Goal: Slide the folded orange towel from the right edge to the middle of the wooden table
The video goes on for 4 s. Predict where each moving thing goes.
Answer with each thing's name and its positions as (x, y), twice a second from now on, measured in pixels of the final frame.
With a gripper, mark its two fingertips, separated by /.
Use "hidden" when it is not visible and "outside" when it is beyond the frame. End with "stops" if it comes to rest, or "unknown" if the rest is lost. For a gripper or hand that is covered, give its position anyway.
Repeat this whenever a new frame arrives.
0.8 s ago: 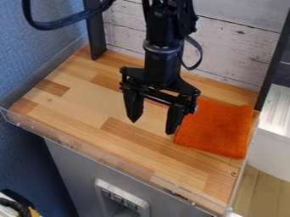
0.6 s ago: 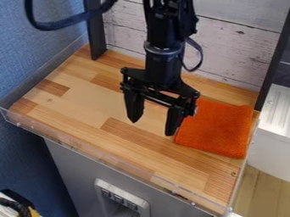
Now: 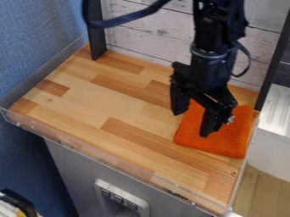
folded orange towel: (216, 126) (216, 126) (216, 126) (217, 125) (213, 123) (193, 120) (168, 117) (159, 118) (156, 118)
black robot gripper: (178, 115)/(204, 136) (200, 107)/(217, 129) (214, 116)/(220, 127) (212, 127)/(216, 132) (209, 129)/(212, 132) (189, 126)/(193, 128) (165, 124)/(169, 126) (156, 125)/(161, 126) (154, 125)/(159, 126)

